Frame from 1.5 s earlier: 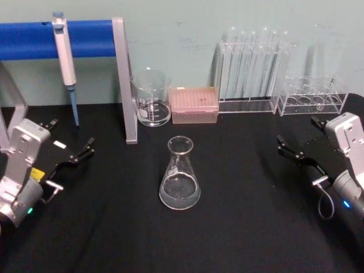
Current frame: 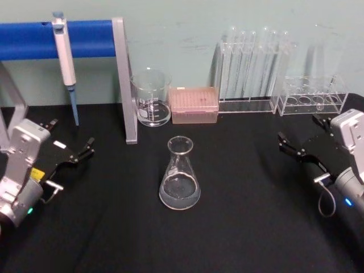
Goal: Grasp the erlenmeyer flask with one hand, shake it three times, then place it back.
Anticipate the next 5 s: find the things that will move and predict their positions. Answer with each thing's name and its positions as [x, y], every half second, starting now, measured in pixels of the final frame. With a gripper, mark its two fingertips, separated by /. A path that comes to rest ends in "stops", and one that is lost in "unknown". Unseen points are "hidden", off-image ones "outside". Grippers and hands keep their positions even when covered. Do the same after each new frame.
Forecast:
robot's right gripper: [284, 135]/[317, 117] [286, 115]/[320, 99] [274, 113]/[306, 95] [245, 133]/[273, 111] [220, 152]/[244, 127] [200, 165]/[223, 139] [185, 169]/[207, 144] [173, 169]/[194, 143] [166, 166]/[187, 140] [161, 167]/[182, 141] [161, 166]/[182, 141]

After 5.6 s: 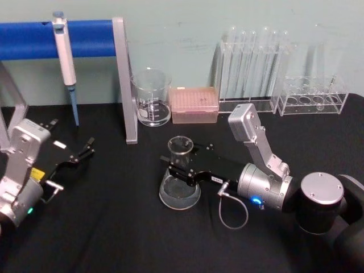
glass erlenmeyer flask: [180, 176] [181, 171] [185, 152] [193, 130] [202, 119] [204, 117] [205, 118] [199, 121] [184, 130] [168, 143] [162, 150]
robot's right gripper: [166, 160]/[177, 146] [168, 157]/[178, 145] [172, 133]/[183, 122] [185, 105]/[197, 95] [192, 95]/[205, 85] [195, 94]/[209, 83] [196, 95]/[209, 85] [192, 97]/[205, 86] [171, 108]/[183, 95] [149, 133]/[157, 116] [134, 160]/[140, 141]

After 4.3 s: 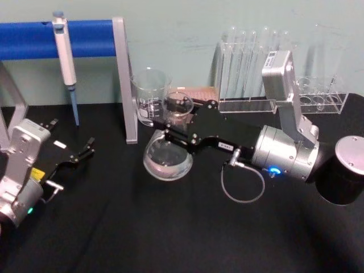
glass erlenmeyer flask: [171, 140] [164, 147] [158, 154] [152, 162] [183, 125] [212, 109] [230, 105] [221, 108] [193, 118] [169, 140] [160, 160]
robot's right gripper: [157, 121]/[167, 106] [138, 150]/[145, 132] [132, 167]/[137, 147] [139, 141]/[147, 124] [172, 100]/[185, 88] [205, 85]/[220, 76] [226, 80]/[242, 74] [215, 84]/[230, 76] [183, 96]/[196, 86] [157, 120]/[167, 106] [146, 142]/[154, 125]

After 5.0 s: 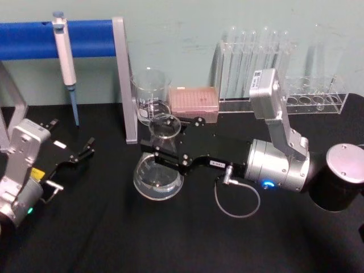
glass erlenmeyer flask: [160, 160] [167, 149] [175, 138] [193, 123] [218, 110] [233, 108] [237, 108] [229, 110] [213, 116] [197, 125] [183, 134]
robot's right gripper: [146, 142]/[154, 125] [142, 153]/[149, 135] [154, 128]/[164, 113] [188, 95]/[202, 85] [212, 86]/[227, 79] [228, 84]/[244, 78] [233, 84]/[249, 78] [221, 86]/[236, 79] [204, 93]/[218, 84] [184, 106]/[196, 95] [172, 115]/[183, 103]

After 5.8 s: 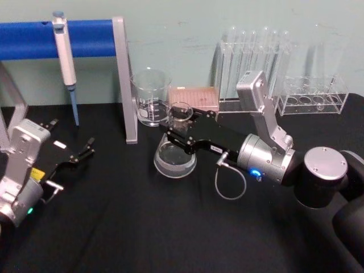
glass erlenmeyer flask: [176, 143] [177, 146] [177, 148] [176, 150] [176, 153] stops
robot's right gripper: [165, 124]/[175, 113] [165, 127]/[175, 116] [165, 130]/[175, 119] [164, 132]/[174, 122] [163, 134]/[173, 124] [164, 136]/[175, 126] [165, 136]/[175, 126] [160, 140]/[179, 122] [160, 143]/[182, 121] [176, 148]/[198, 126] [203, 148]/[228, 126]

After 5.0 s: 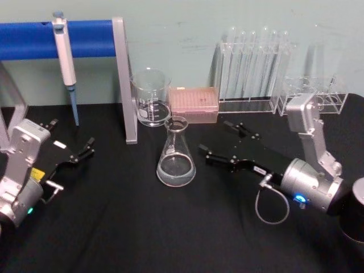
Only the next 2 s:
robot's right gripper: [203, 148]/[228, 126] [232, 123]/[262, 108] [240, 130]/[271, 119] [240, 138]/[271, 127] [240, 137]/[271, 126]

